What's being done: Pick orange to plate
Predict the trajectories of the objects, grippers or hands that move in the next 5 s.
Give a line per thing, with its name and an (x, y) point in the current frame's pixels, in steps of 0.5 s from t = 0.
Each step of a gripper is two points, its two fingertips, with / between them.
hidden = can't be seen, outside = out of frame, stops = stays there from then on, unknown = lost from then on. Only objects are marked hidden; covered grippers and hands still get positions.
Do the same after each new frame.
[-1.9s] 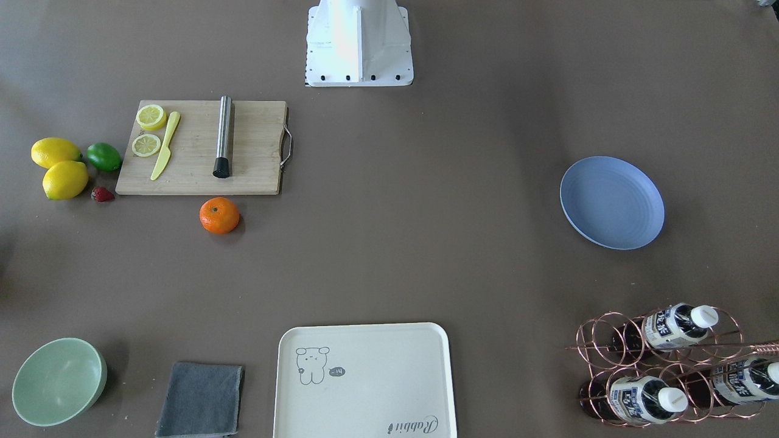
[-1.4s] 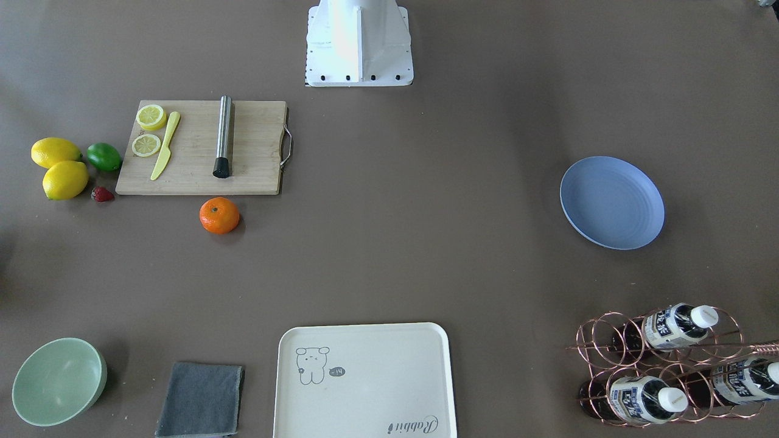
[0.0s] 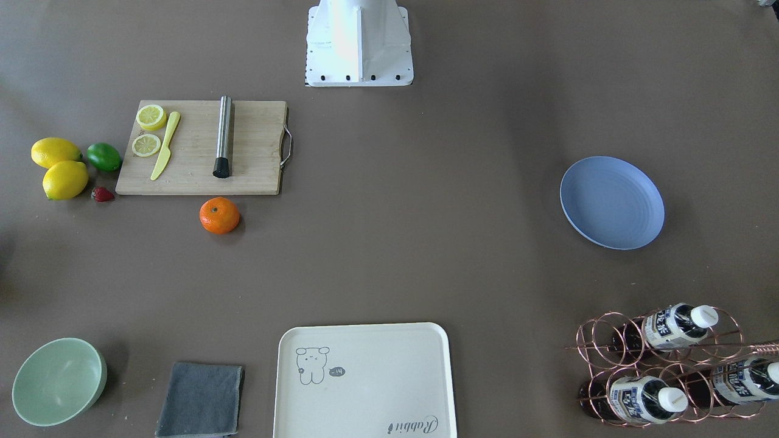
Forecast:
blue plate: (612, 203) (612, 203) (612, 203) (612, 203) (612, 203) (612, 203) (612, 203) (612, 203) (612, 203) (602, 203) (581, 202)
robot's left gripper: outside outside outside outside outside outside/(747, 129) (727, 172)/(691, 168) (699, 201)/(666, 197) (676, 213)/(650, 209) (651, 213)/(633, 210) (630, 203)/(628, 203)
robot's right gripper: outside outside outside outside outside outside outside outside (7, 176)/outside stops

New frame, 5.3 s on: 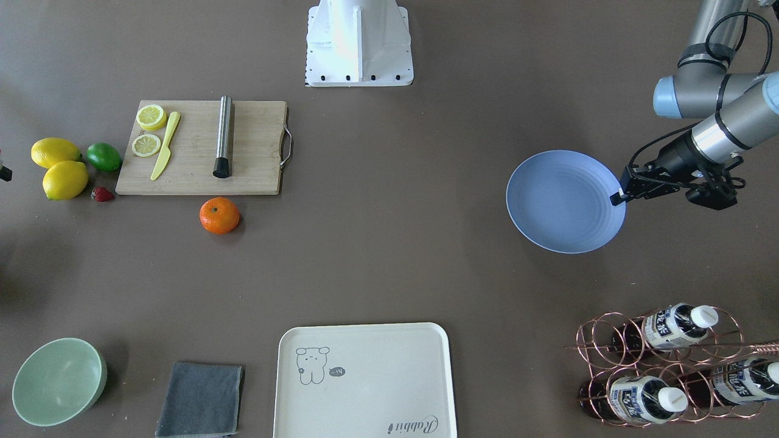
blue plate: (566, 202) (490, 198) (413, 195) (357, 192) stops
orange: (219, 215) (219, 215) (219, 215) (219, 215) (219, 215) (219, 215) (245, 207) (294, 190) (341, 174) (354, 179) (357, 181)
robot's left gripper: (588, 200)/(586, 200) (467, 193)/(465, 193) (416, 186)/(414, 186) (406, 188)/(404, 188) (410, 189)/(401, 189) (421, 188)/(392, 187) (421, 188)/(392, 186) (465, 194)/(436, 191) (528, 203)/(498, 199) (536, 203)/(506, 199) (537, 203)/(506, 199)
robot's right gripper: (15, 180)/outside (96, 185)/(50, 197) (177, 183)/(132, 195) (225, 193)/(182, 203) (237, 203)/(194, 212) (239, 209)/(198, 217) (244, 212)/(209, 219) (303, 190)/(268, 195) (370, 170)/(337, 173) (378, 174)/(345, 177) (373, 181)/(340, 183)

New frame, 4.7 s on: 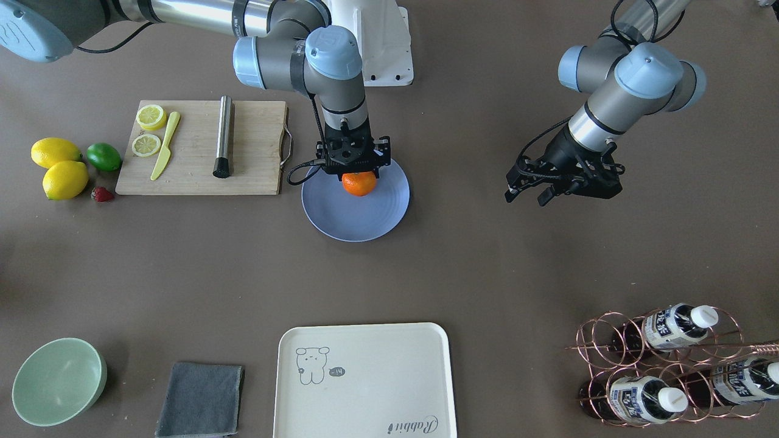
robot's left gripper: (537, 203)/(506, 199) (538, 203)/(506, 199) (538, 200)/(507, 196) (594, 196)/(561, 189) (731, 180)/(691, 168) outside outside outside outside outside outside
robot's right gripper: (376, 176)/(343, 179) (372, 182)/(340, 184) (367, 182)/(325, 185) (246, 184)/(195, 191) (27, 189)/outside outside outside outside outside outside outside

